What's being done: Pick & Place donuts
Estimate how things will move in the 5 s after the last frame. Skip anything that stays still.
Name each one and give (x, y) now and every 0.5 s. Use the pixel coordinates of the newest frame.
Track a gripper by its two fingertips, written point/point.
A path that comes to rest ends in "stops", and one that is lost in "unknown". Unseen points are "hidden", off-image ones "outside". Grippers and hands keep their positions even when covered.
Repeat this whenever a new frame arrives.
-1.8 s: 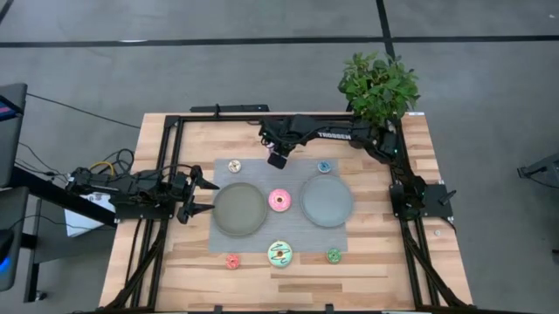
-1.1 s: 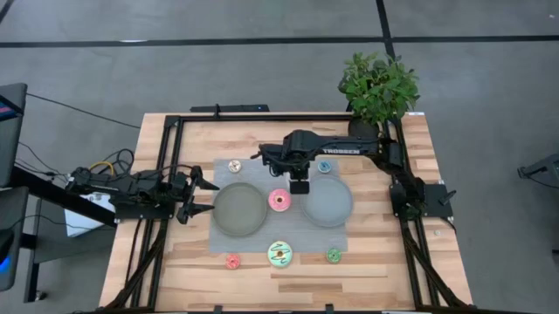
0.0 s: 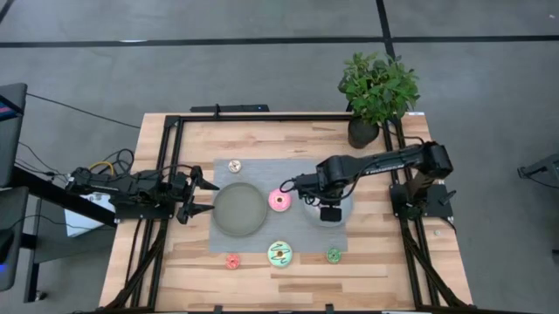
large lavender donut with dark drizzle: (322, 200) (328, 201) (328, 199) (327, 196) (327, 195) (328, 192) stops
robot's right gripper: (330, 198)/(330, 194) (333, 196)/(333, 192) (331, 193)/(331, 189) (330, 190)/(331, 186) (329, 191)/(329, 187) (331, 186)/(332, 182) (331, 185)/(332, 181) (332, 184)/(333, 179) (333, 186)/(334, 178) (334, 187)/(335, 180) (333, 195)/(334, 188)

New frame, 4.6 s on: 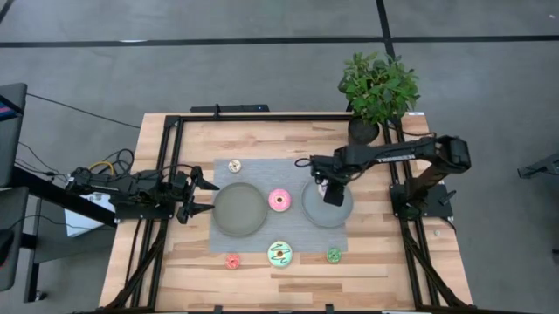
robot's left gripper: (220, 190)/(215, 206) (220, 189)/(215, 206) (219, 185)/(216, 202) (219, 179)/(217, 196) (218, 176)/(216, 192) (228, 177)/(229, 193) (257, 182)/(260, 199) (273, 183)/(276, 199) (276, 182)/(280, 198) stops
robot's right gripper: (332, 188)/(334, 181) (334, 191)/(335, 183) (341, 180)/(342, 172) (341, 186)/(342, 179) (339, 185)/(340, 178) (338, 184)/(339, 177) (339, 190)/(340, 182) (340, 195)/(340, 187) (341, 194)/(341, 186) (349, 193)/(349, 185) (356, 197)/(355, 189)

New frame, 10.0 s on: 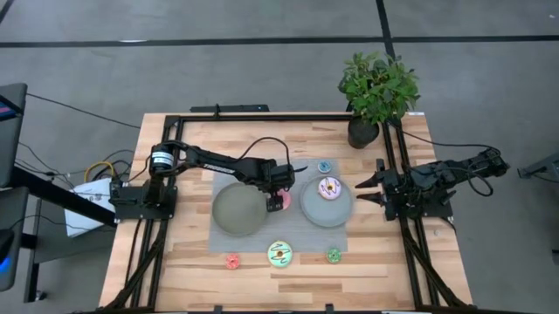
large pink donut: (279, 200) (279, 198) (282, 194) (283, 194) (283, 197) (283, 200) (281, 192) (281, 193) (287, 194) (291, 195) (291, 195)
robot's left gripper: (277, 182)/(279, 197) (278, 184)/(279, 194) (281, 183)/(282, 190) (282, 185)/(283, 192) (283, 187)/(283, 194) (284, 187)/(283, 195) (282, 179)/(280, 186) (282, 182)/(281, 188) (291, 185)/(291, 192) stops
robot's right gripper: (356, 196)/(355, 188) (356, 196)/(355, 188) (356, 196)/(355, 188) (356, 196)/(355, 188) (352, 198)/(351, 190) (339, 203)/(338, 195) (334, 206)/(333, 197) (323, 204)/(324, 193) (310, 204)/(311, 191) (299, 202)/(301, 189) (293, 202)/(294, 188)

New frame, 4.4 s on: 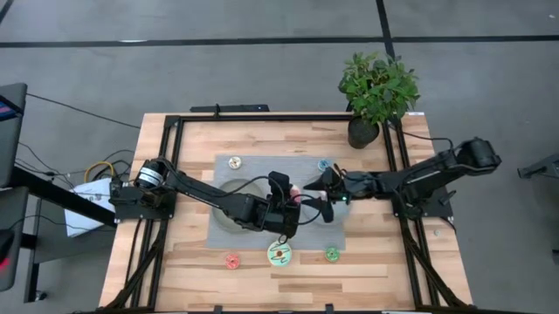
large pink donut: (291, 195) (291, 195) (292, 195) (292, 195) (292, 195) (294, 194) (301, 196) (308, 199) (315, 201) (324, 204) (333, 204)
robot's left gripper: (292, 184)/(291, 191) (292, 185)/(292, 191) (291, 185)/(291, 191) (291, 185)/(291, 193) (291, 181)/(290, 193) (285, 178)/(285, 191) (270, 177)/(271, 192) (251, 169)/(256, 183) (239, 168)/(245, 183) (233, 168)/(237, 183) (231, 165)/(234, 180)
robot's right gripper: (301, 201)/(303, 189) (293, 201)/(295, 188) (293, 198)/(295, 188) (294, 196)/(294, 191) (294, 196)/(295, 192) (294, 194)/(295, 190) (297, 195)/(298, 191) (311, 201)/(312, 197) (321, 199)/(322, 195) (330, 206)/(330, 203) (336, 204)/(337, 201)

